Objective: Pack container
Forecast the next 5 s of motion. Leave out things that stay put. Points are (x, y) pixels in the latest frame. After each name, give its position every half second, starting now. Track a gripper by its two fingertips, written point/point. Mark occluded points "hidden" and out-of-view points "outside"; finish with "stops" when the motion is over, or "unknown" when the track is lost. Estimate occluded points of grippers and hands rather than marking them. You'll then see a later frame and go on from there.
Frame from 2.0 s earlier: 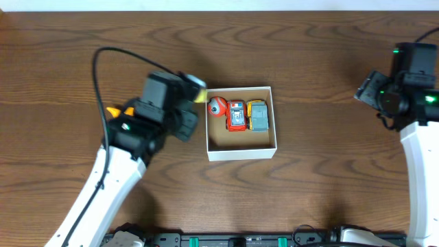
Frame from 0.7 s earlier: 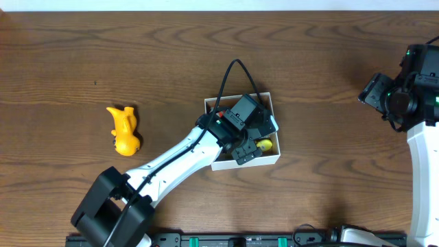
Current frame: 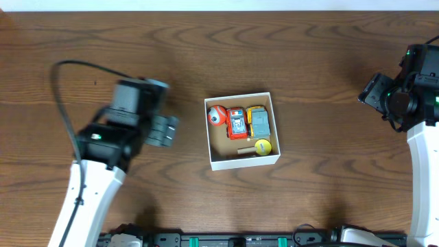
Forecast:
orange-yellow toy submarine: hidden hidden (126, 130) (136, 122) (187, 107) (239, 128) (246, 147) (242, 150) stops
robot's left gripper: (129, 113)/(166, 124) (100, 134)/(134, 128) (119, 139)/(139, 136) (131, 140)/(134, 139) (184, 113)/(187, 114) (239, 135)/(240, 137) (235, 140)/(245, 159) (233, 128)/(245, 155) (233, 130)/(240, 144) (245, 144)/(248, 150) (246, 153)/(249, 157)

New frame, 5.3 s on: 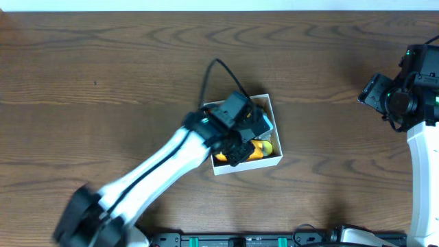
robot's left gripper: (245, 144)/(251, 153) (171, 99)/(205, 119) (99, 94)/(138, 89) (90, 108)/(133, 101) (93, 153)/(134, 145) (93, 155)/(134, 146) (93, 155)/(134, 146) (93, 155)/(134, 146) (93, 155)/(134, 147) (93, 155)/(134, 147) (94, 159)/(135, 150)
robot's right gripper: (367, 90)/(392, 104) (344, 79)/(375, 89) (310, 52)/(348, 54) (324, 62)/(367, 66) (316, 130)/(355, 131) (315, 155)/(353, 157) (325, 163)/(364, 167) (326, 135)/(368, 134) (316, 139)/(355, 135) stops

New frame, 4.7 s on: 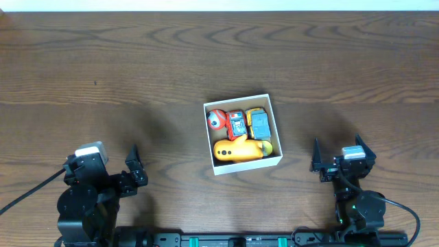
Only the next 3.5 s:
robot's left gripper: (93, 155)/(134, 147) (98, 172)/(138, 164) (110, 144)/(148, 143) (113, 140)/(151, 140) stops

